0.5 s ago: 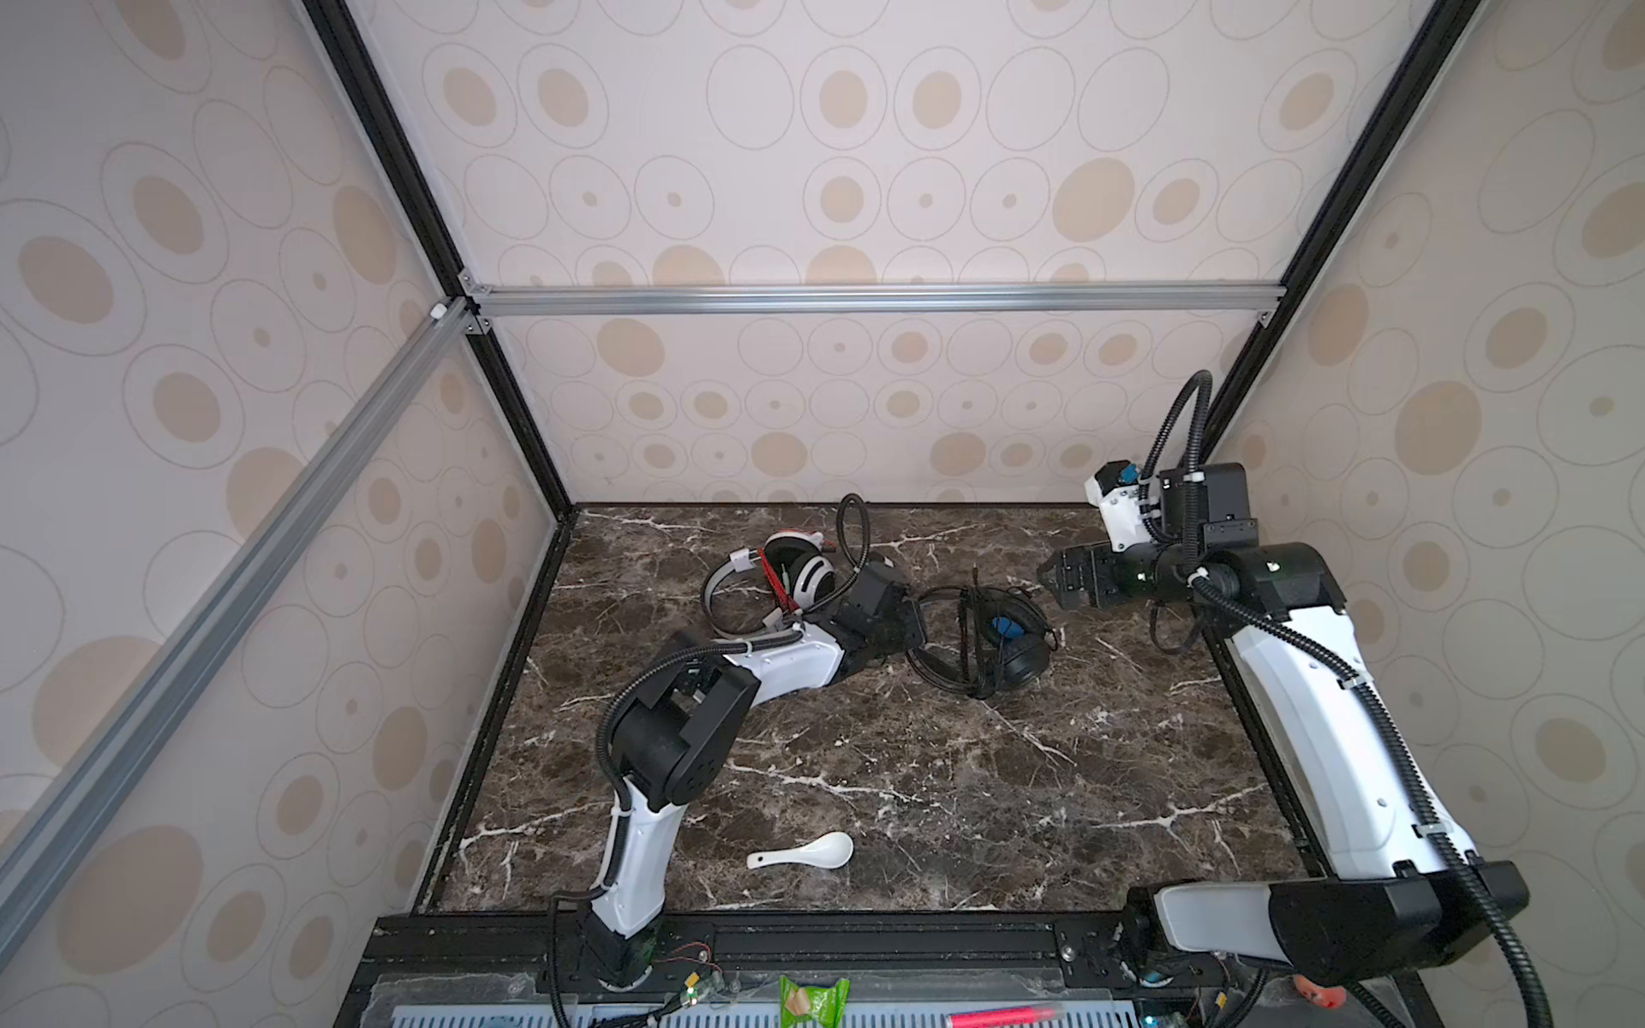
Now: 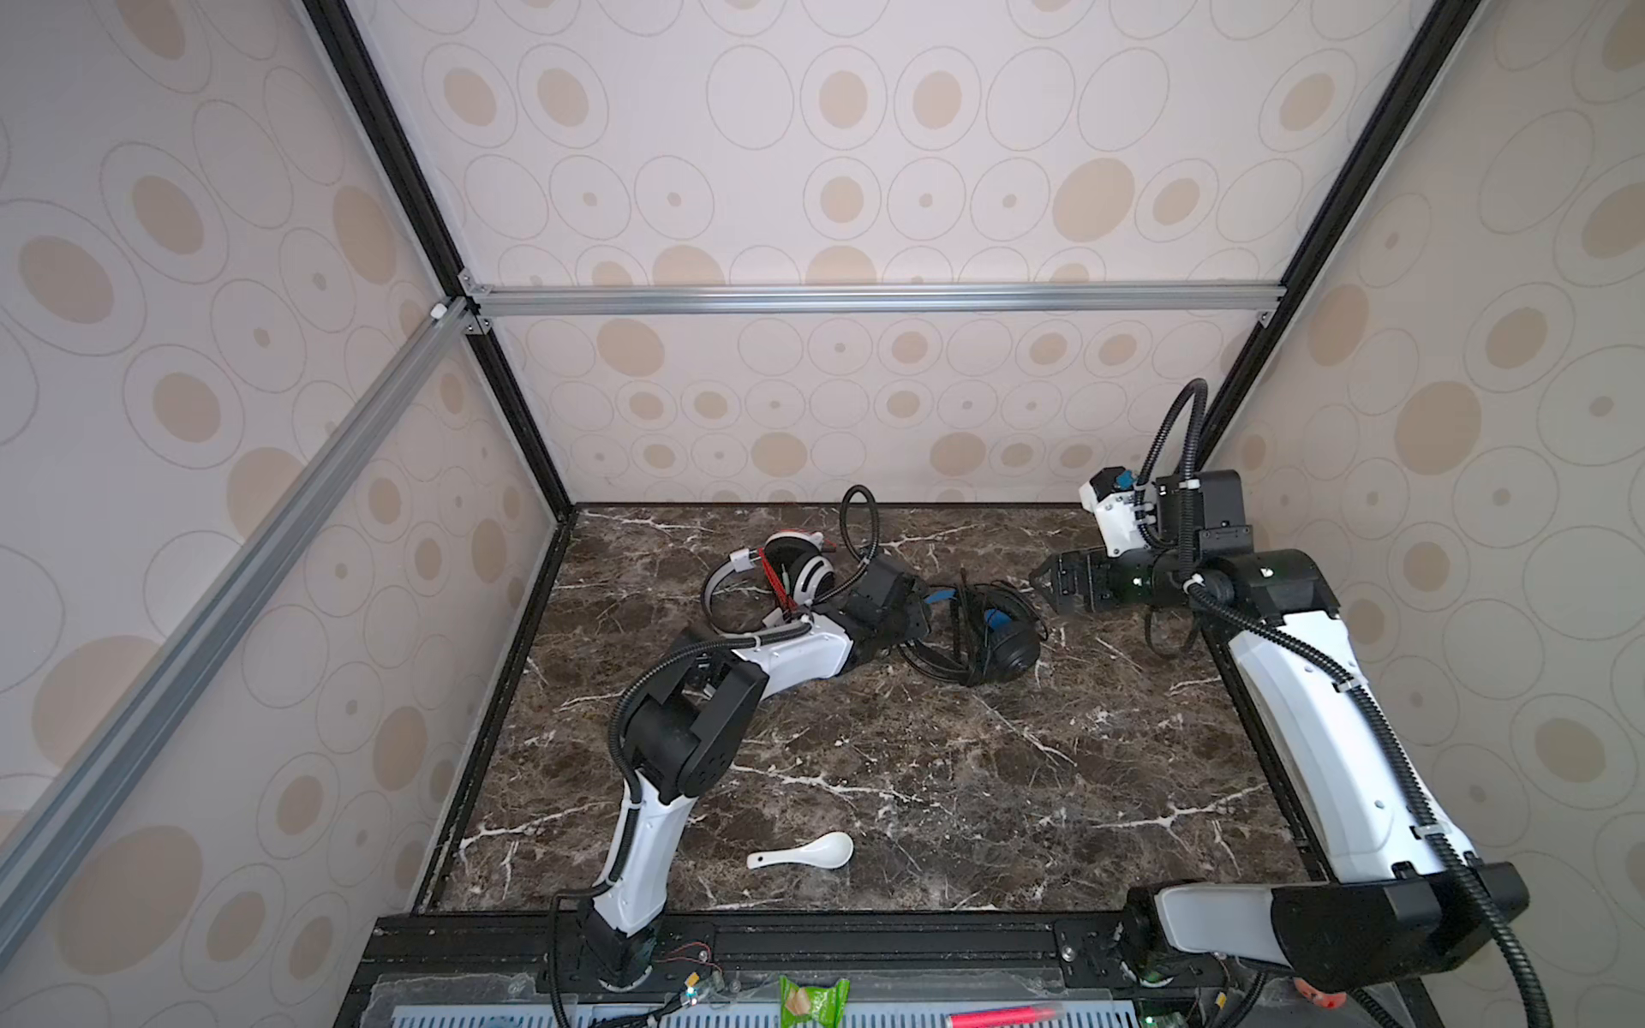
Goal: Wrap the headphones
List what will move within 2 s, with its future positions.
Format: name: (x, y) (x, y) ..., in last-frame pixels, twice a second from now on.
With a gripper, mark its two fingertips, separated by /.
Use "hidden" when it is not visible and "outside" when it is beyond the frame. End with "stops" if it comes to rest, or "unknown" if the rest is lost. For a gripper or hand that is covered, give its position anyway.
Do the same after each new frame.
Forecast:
left gripper: (918, 637)/(928, 625) (936, 648)/(954, 619) (936, 635)/(941, 612) (715, 684)/(712, 660) (586, 694)/(673, 658)
right gripper: (1031, 583)/(1033, 573) (1028, 596)/(1033, 581) (1041, 663)/(1044, 645) (1056, 699)/(1059, 676) (1041, 681)/(1049, 660)

